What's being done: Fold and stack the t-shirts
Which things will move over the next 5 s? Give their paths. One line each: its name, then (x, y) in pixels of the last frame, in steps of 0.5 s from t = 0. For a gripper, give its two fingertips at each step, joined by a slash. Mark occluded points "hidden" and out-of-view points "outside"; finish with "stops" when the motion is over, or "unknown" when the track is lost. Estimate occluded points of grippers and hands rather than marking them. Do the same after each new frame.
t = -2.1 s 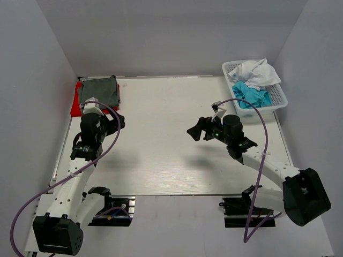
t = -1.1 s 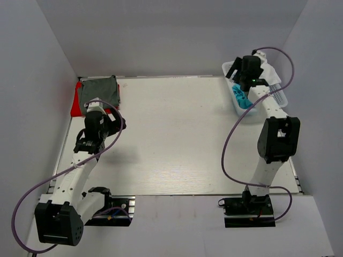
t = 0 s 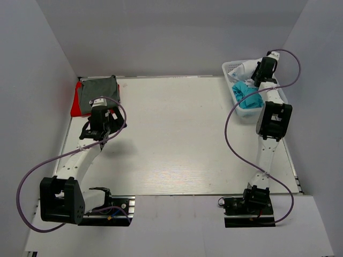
white t-shirt: (254, 73) (255, 55) (173, 82) (179, 132) (179, 132) (179, 132) (180, 130) (179, 112) (171, 71) (163, 99) (174, 129)
robot's left gripper: (108, 127)/(123, 121) (108, 122)/(123, 115) (106, 119)/(121, 109) (117, 129)/(131, 119) (136, 150)/(148, 143) (141, 140)/(144, 139) (150, 137)/(150, 137) (141, 103)/(141, 103) (113, 29)/(113, 29) (133, 124)/(133, 124) (139, 164)/(152, 158)
robot's right gripper: (258, 75)/(258, 75) (257, 38)/(258, 38) (198, 62)/(198, 62) (203, 118)/(218, 118) (197, 141)/(211, 140) (193, 141)/(201, 140) (203, 136)/(203, 136) (211, 103)/(211, 103) (215, 22)/(215, 22) (212, 105)/(212, 105) (211, 141)/(228, 141)

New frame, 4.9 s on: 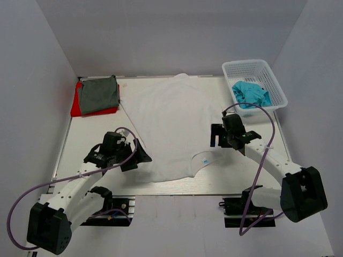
white t-shirt: (174, 129) (174, 129) (174, 129) (171, 144) (170, 144) (170, 141) (171, 133) (171, 125) stops
robot's left gripper: (138, 166)/(151, 160) (143, 116)/(158, 110) (136, 114)/(150, 108) (125, 159)/(139, 149) (128, 147)/(142, 137) (129, 121)/(143, 114) (128, 112)/(141, 105) (124, 114)/(138, 108) (106, 165)/(118, 152) (109, 167)/(117, 158) (114, 159)/(114, 159)
robot's right gripper: (212, 142)/(228, 142) (207, 132)/(224, 132) (203, 137)/(218, 137) (200, 131)/(215, 128) (194, 111)/(207, 105) (203, 137)/(219, 135) (206, 122)/(220, 120) (204, 115)/(218, 109) (200, 133)/(215, 130) (201, 146)/(217, 142) (198, 171)/(214, 165)

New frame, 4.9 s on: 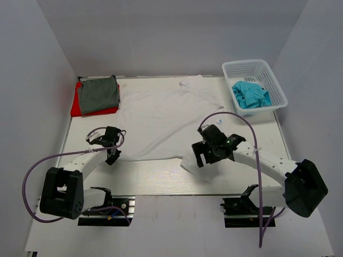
white t-shirt: (171, 125) (172, 125) (172, 128) (173, 128) (172, 123) (171, 118) (171, 117) (172, 118) (176, 136) (177, 142) (177, 142)
robot's left gripper: (113, 160)/(113, 160) (116, 159)/(116, 159) (114, 163)/(114, 163) (117, 160)/(117, 160) (114, 144)/(114, 144) (116, 128)/(116, 128) (111, 125)/(121, 113) (118, 136)/(130, 125) (118, 154)/(130, 143) (116, 138)/(128, 126) (112, 119)/(124, 109)
robot's right gripper: (198, 164)/(214, 159) (207, 180)/(212, 179) (217, 179)/(217, 179) (212, 161)/(212, 161) (214, 138)/(214, 138) (214, 121)/(214, 121) (204, 110)/(219, 111) (201, 133)/(217, 135) (207, 154)/(222, 157) (202, 137)/(217, 140) (195, 97)/(211, 98)

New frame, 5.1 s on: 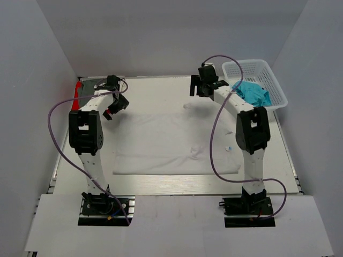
white t-shirt: (177, 142) (177, 142) (177, 142) (177, 142) (177, 143) (176, 150) (176, 155) stops
robot's left gripper: (111, 119)/(124, 109) (120, 115)/(122, 114) (123, 116)/(123, 116) (122, 117)/(122, 117) (119, 117)/(119, 117) (115, 124)/(115, 124) (114, 139)/(114, 139) (104, 149)/(115, 135) (112, 139)/(124, 127) stops
robot's right gripper: (194, 93)/(209, 94) (195, 94)/(209, 94) (198, 94)/(208, 94) (205, 99)/(205, 99) (212, 101)/(212, 101) (219, 118)/(219, 118) (218, 144)/(219, 144) (205, 154)/(217, 153) (188, 143)/(201, 140) (184, 166)/(195, 160) (188, 146)/(202, 143)

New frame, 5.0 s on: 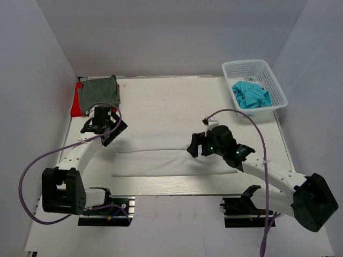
white t-shirt: (176, 154) (176, 154) (176, 154) (176, 154) (173, 150) (168, 146) (167, 144) (167, 144) (167, 143) (168, 132) (168, 132)
robot's left gripper: (112, 139)/(125, 127) (112, 138)/(125, 127) (112, 135)/(125, 124) (123, 139)/(137, 130) (131, 160)/(146, 154) (155, 189)/(171, 186) (162, 176)/(180, 179) (127, 157)/(145, 152) (132, 157)/(149, 152) (138, 169)/(155, 166) (140, 184)/(152, 181)
robot's right gripper: (188, 149)/(202, 145) (185, 144)/(199, 142) (186, 174)/(197, 169) (199, 153)/(215, 155) (200, 141)/(216, 142) (176, 118)/(187, 110) (169, 107)/(178, 97) (174, 120)/(187, 116) (173, 137)/(186, 134) (172, 125)/(186, 123) (182, 146)/(195, 142)

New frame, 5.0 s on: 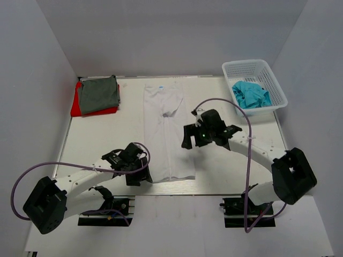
white t-shirt: (168, 132) (168, 132) (168, 131) (167, 123) (167, 117) (166, 114) (166, 114) (166, 114) (166, 113) (166, 113) (168, 126)
robot's left gripper: (140, 184)/(152, 181) (152, 183)/(152, 183) (152, 180)/(152, 180) (157, 152)/(157, 152) (155, 125)/(155, 125) (149, 114)/(149, 114) (138, 108)/(152, 102) (135, 136)/(150, 130) (141, 145)/(148, 142) (147, 139)/(147, 139) (145, 150)/(145, 150)
robot's right gripper: (182, 146)/(195, 142) (189, 174)/(199, 173) (191, 173)/(191, 173) (184, 148)/(184, 148) (181, 121)/(181, 121) (180, 111)/(180, 111) (173, 107)/(186, 109) (179, 122)/(193, 120) (182, 137)/(195, 138) (186, 137)/(186, 137) (192, 146)/(192, 146)

